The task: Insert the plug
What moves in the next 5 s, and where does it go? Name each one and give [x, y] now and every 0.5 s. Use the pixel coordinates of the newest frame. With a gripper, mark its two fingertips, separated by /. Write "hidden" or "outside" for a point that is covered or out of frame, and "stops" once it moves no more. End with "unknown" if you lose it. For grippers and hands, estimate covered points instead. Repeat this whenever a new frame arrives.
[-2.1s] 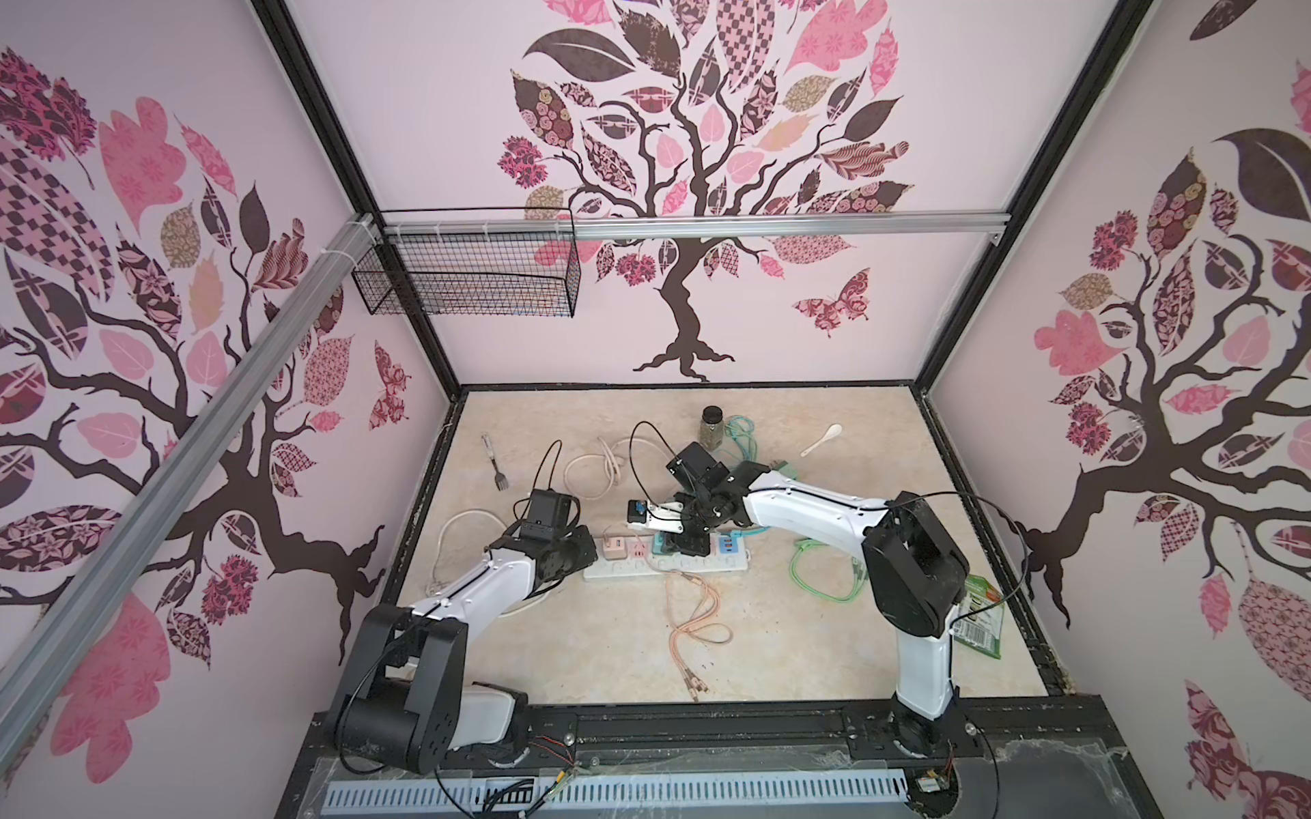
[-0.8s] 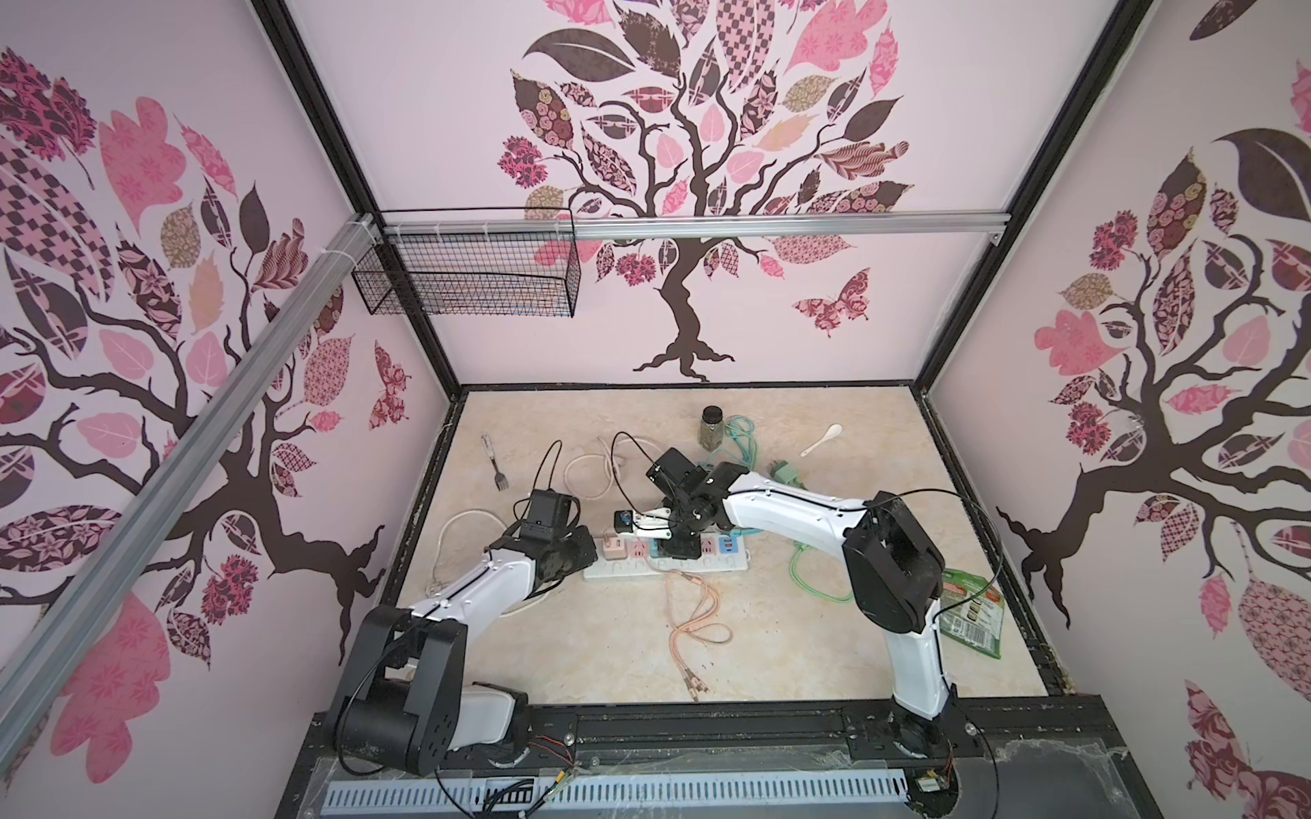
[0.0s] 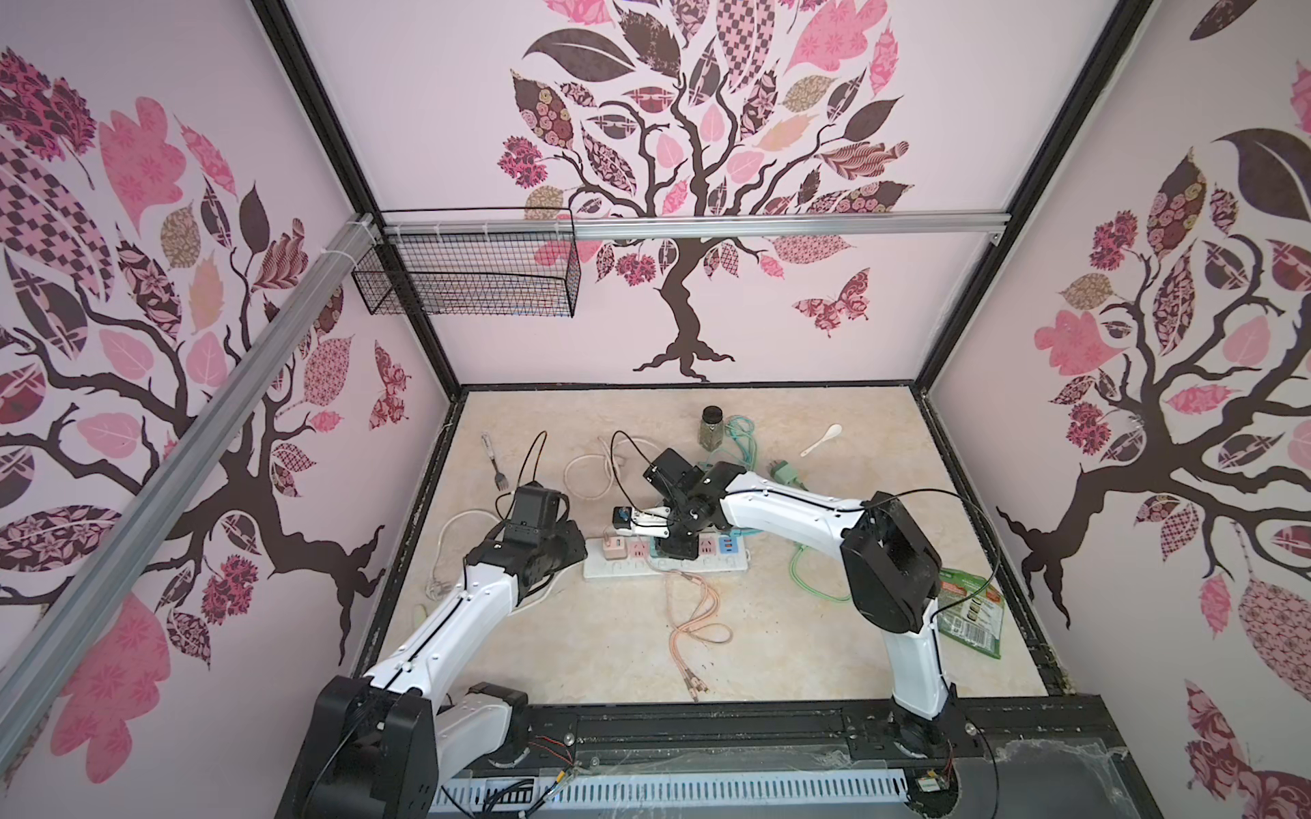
light green plug: [787, 475] [787, 475] [787, 475] [787, 475] hidden hidden hidden hidden hidden [776, 430] [754, 442]
robot's left gripper: [563, 548]/[583, 540] [553, 539]/[577, 530] [552, 536]/[577, 526] [551, 532]/[578, 523] [551, 531]/[579, 523] [548, 532]/[585, 524] [547, 534]/[588, 526] [546, 535]/[587, 528] [549, 535]/[589, 528] [576, 511]/[612, 506] [623, 482]/[652, 480]
robot's right gripper: [663, 551]/[664, 538] [664, 551]/[667, 533] [677, 551]/[681, 530] [698, 535]/[706, 514] [736, 491]/[755, 477] [775, 467]/[803, 457] [775, 476]/[801, 466] [774, 481]/[796, 472] [778, 481]/[795, 476] [779, 450]/[796, 443] [735, 462]/[748, 447]

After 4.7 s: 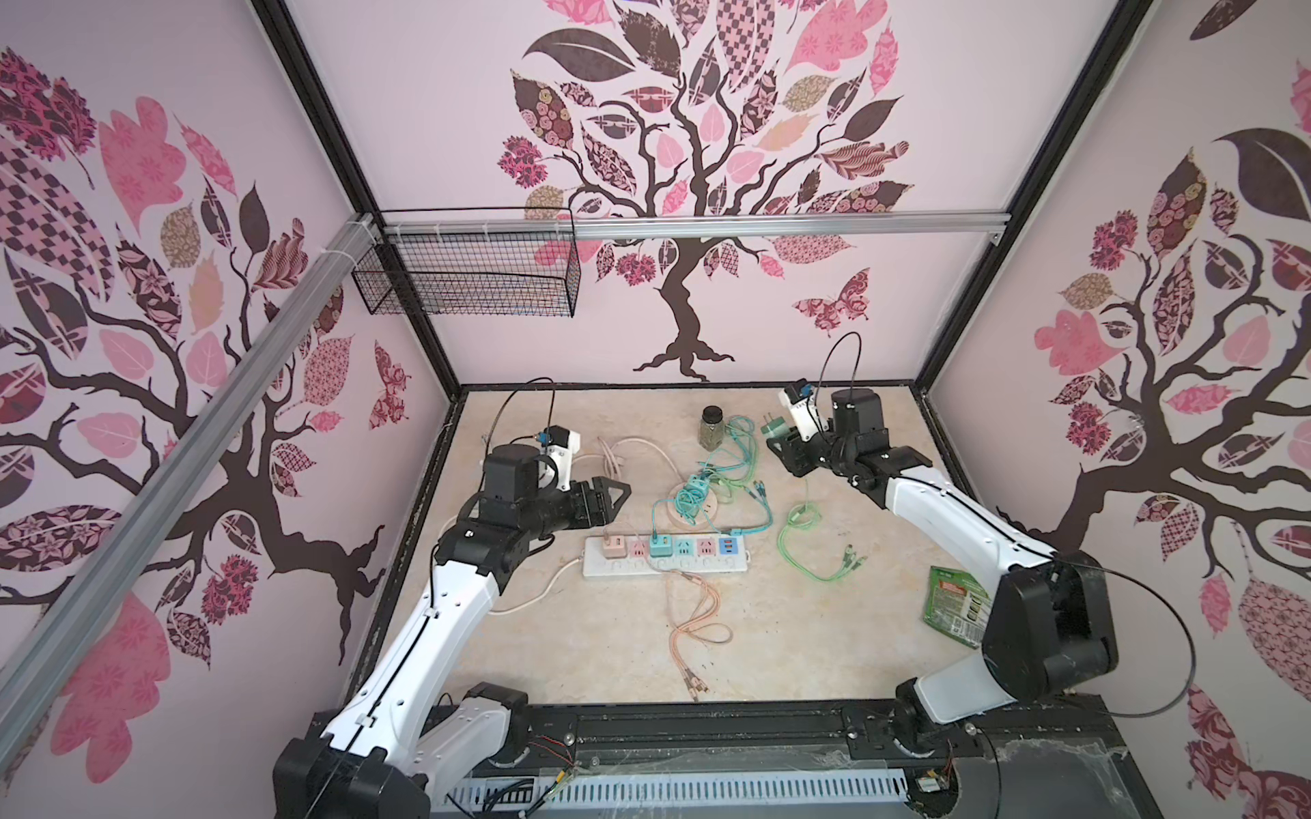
light green plug: [776, 430] [740, 450] [723, 465] [718, 473] [715, 474] [715, 471] [723, 440] [737, 424] [745, 425] [752, 425] [758, 426]
robot's left gripper: [596, 494]/[629, 490] [660, 483]/[685, 485] [682, 476]/[704, 476] [694, 481]/[713, 481] [702, 481]/[712, 481] [702, 473]/[711, 474] [712, 446]/[720, 447] [728, 426]/[734, 431] [742, 429]/[746, 436] [748, 428]/[751, 435] [755, 432]/[758, 440]
robot's right gripper: [768, 443]/[784, 434] [728, 465]/[741, 448] [717, 480]/[727, 459] [707, 492]/[715, 469] [706, 492]/[715, 468] [730, 486]/[751, 455] [755, 458]/[763, 440] [759, 449]/[756, 435] [761, 442]/[757, 431] stops

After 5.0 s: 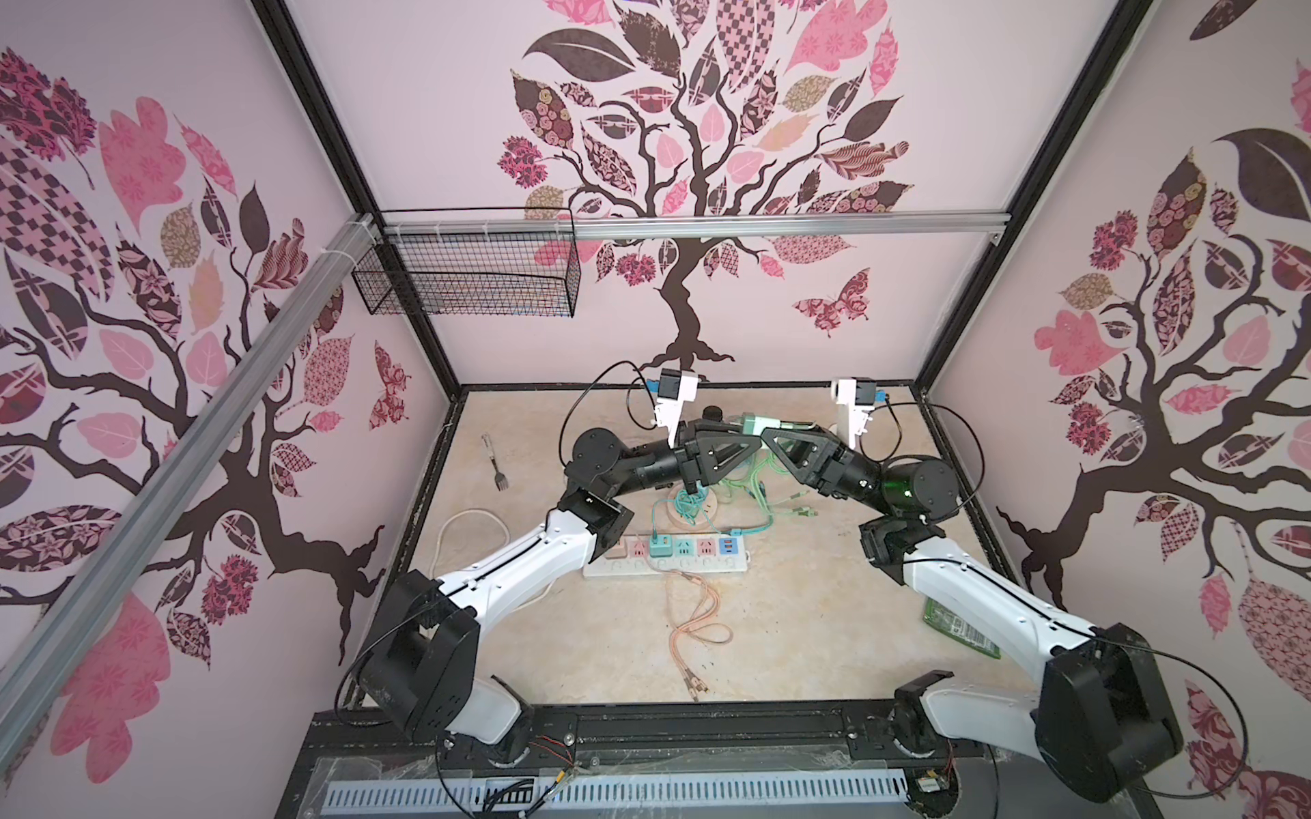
light green plug: [758, 426] [756, 426] [748, 438] [750, 459] [740, 488] [729, 518] [724, 523] [718, 527] stops
robot's left gripper: [755, 432]/[758, 440] [754, 430]/[758, 440] [703, 440]/[720, 454] [602, 473]/[636, 471] [557, 510]/[583, 498] [575, 538]/[593, 526] [582, 547]/[597, 538] stops
robot's right gripper: [763, 432]/[758, 425] [760, 431]/[758, 426] [749, 439]/[752, 434] [749, 463]/[757, 454] [725, 501]/[732, 490] [716, 528]/[721, 516] [718, 547]/[722, 535] [711, 545]/[714, 532] stops

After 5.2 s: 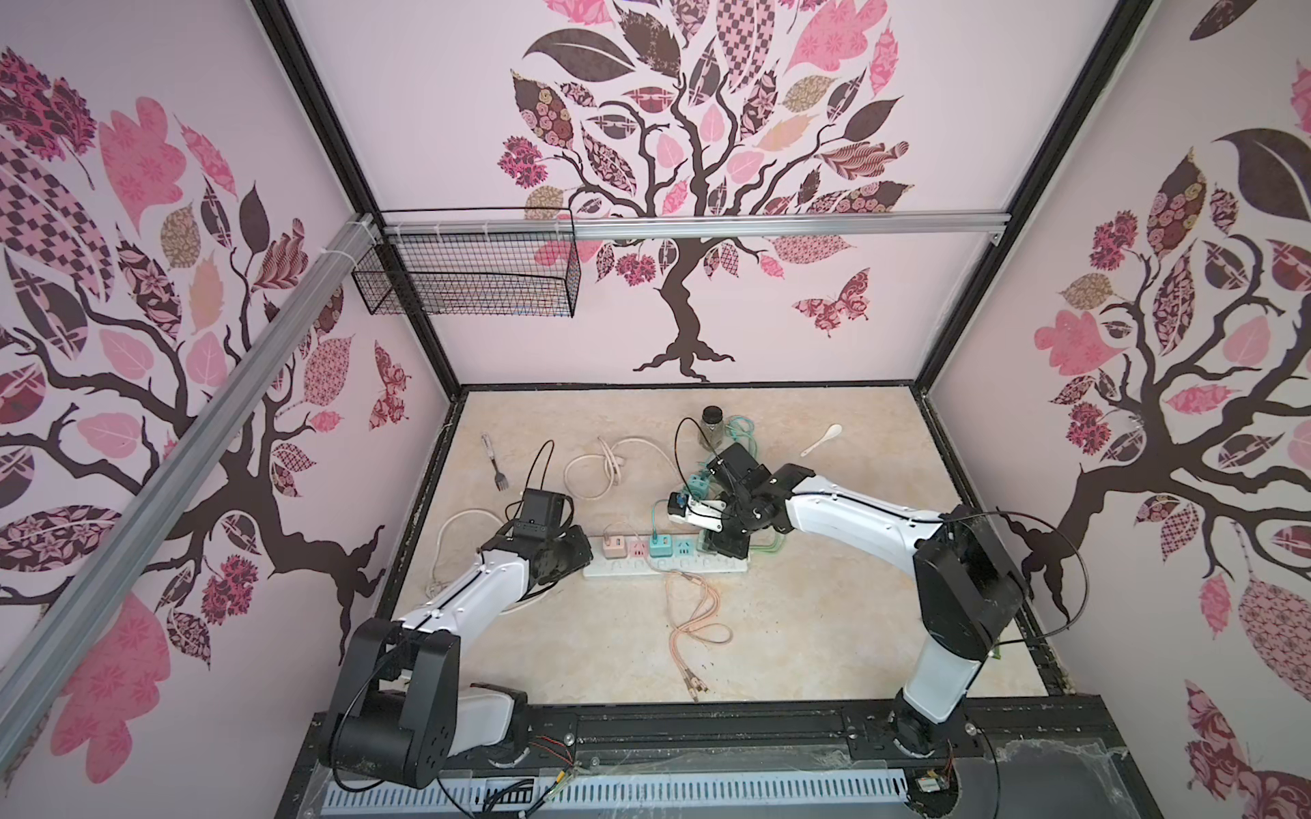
robot's left gripper: [577, 557]/[588, 551] [582, 558]/[589, 554] [583, 554]/[589, 551] [584, 549]/[589, 546] [583, 548]/[589, 545] [583, 548]/[589, 545] [583, 548]/[588, 546] [580, 549]/[587, 546] [572, 537]/[585, 531] [564, 541]/[590, 531] [543, 516]/[582, 503]
robot's right gripper: [706, 549]/[708, 536] [706, 549]/[708, 536] [705, 549]/[708, 536] [707, 550]/[708, 537] [707, 552]/[707, 538] [708, 551]/[708, 538] [708, 551]/[708, 538] [707, 550]/[707, 538] [716, 559]/[717, 538] [718, 555]/[720, 527] [730, 567]/[736, 527]

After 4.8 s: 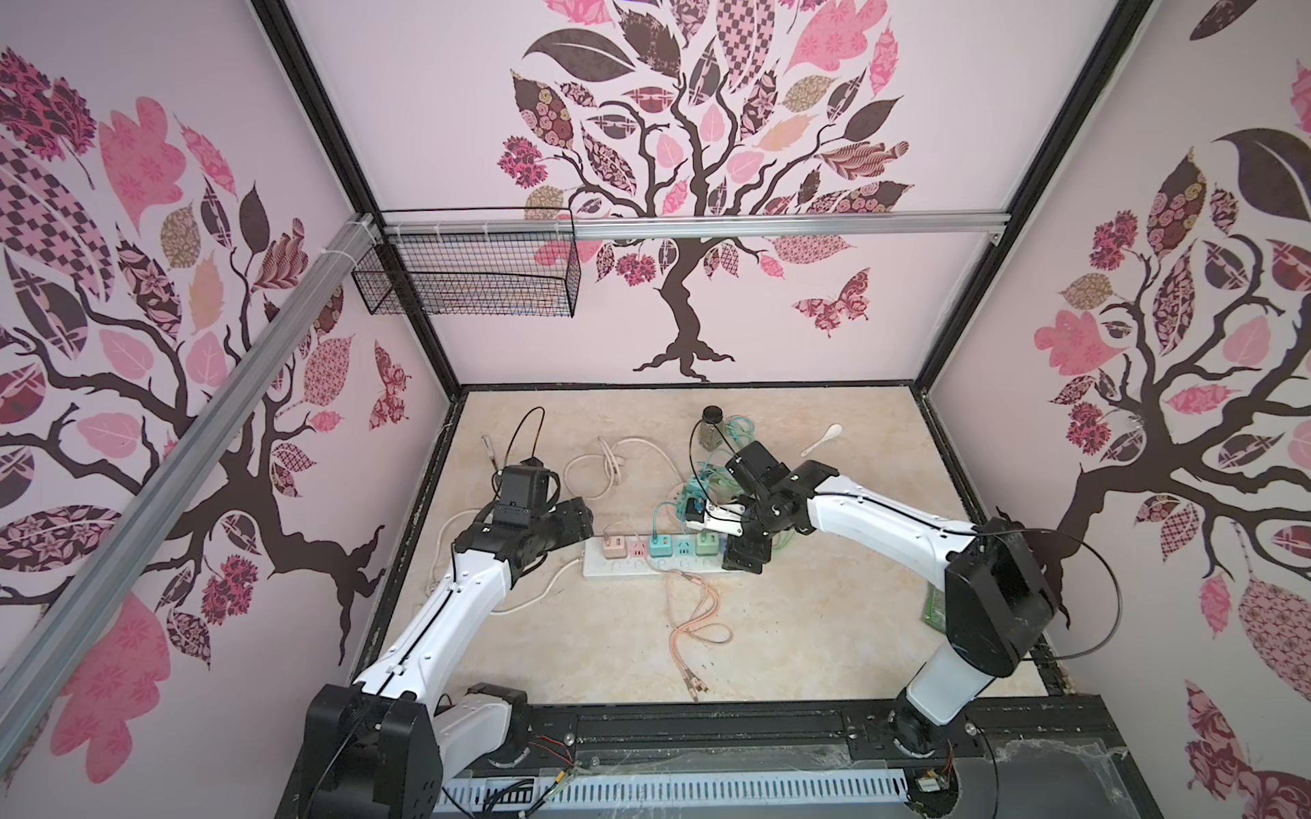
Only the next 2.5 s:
robot's left gripper: [554, 528]/[591, 516] [515, 504]/[554, 487] [484, 468]/[528, 453] [484, 469]/[529, 459] [491, 473]/[534, 465] [512, 497]/[554, 493]
robot's right gripper: [726, 567]/[731, 528] [728, 560]/[733, 520] [739, 512]/[759, 473] [811, 460]/[862, 449] [836, 490]/[887, 493] [843, 485]/[893, 492]

